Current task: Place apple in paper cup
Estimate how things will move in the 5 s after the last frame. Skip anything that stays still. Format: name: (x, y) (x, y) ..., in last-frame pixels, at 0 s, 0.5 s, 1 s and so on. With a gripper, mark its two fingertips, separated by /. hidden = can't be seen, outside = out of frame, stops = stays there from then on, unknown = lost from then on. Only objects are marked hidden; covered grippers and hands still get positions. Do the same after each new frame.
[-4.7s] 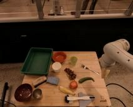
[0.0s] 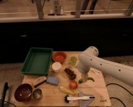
red apple: (73, 85) (73, 85) (73, 85) (73, 85) (73, 85) (74, 85) (74, 85) (75, 84) (76, 82) (76, 80) (75, 79)
robot's right gripper: (85, 82)/(76, 69) (82, 82)/(74, 69) (80, 82)/(72, 69) (80, 85)/(70, 73) (79, 89)/(69, 77) (79, 91)/(69, 80) (78, 90)/(72, 83) (76, 86)/(75, 85) (76, 82)/(75, 81) (76, 79)/(75, 78) (78, 82)/(73, 75)

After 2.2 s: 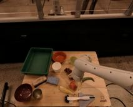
red apple: (73, 85) (74, 85) (74, 86) (75, 83) (76, 81) (76, 80) (73, 78) (71, 78) (68, 81) (68, 83) (68, 82)
robot's right gripper: (78, 90)/(69, 78) (79, 92)/(70, 80) (77, 89)/(73, 84) (76, 84)/(75, 84) (76, 80)/(75, 80) (77, 80)/(74, 77) (78, 83)/(70, 74) (76, 81)/(68, 72) (70, 76)/(68, 72) (68, 75)/(66, 73) (68, 77)/(63, 72)

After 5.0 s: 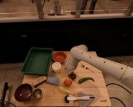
red apple: (68, 82) (68, 83) (68, 83) (68, 83) (68, 83) (68, 83) (68, 83) (69, 81) (70, 79) (70, 77) (69, 74)
robot's right gripper: (68, 77)/(63, 72) (70, 82)/(61, 72) (71, 83)/(61, 72) (72, 84)/(62, 73) (72, 86)/(63, 75) (73, 87)/(64, 77) (71, 85)/(67, 81) (70, 81)/(69, 81) (70, 78)/(70, 78) (70, 76)/(70, 76) (69, 74)/(68, 74)

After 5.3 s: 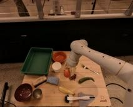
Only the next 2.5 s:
red apple: (68, 73) (66, 72) (64, 70) (63, 69) (61, 68) (60, 67)
robot's right gripper: (68, 73)/(67, 72) (66, 71)/(66, 71) (64, 70)/(63, 69) (63, 69)/(62, 68) (61, 68)/(60, 68) (59, 67)/(59, 66)

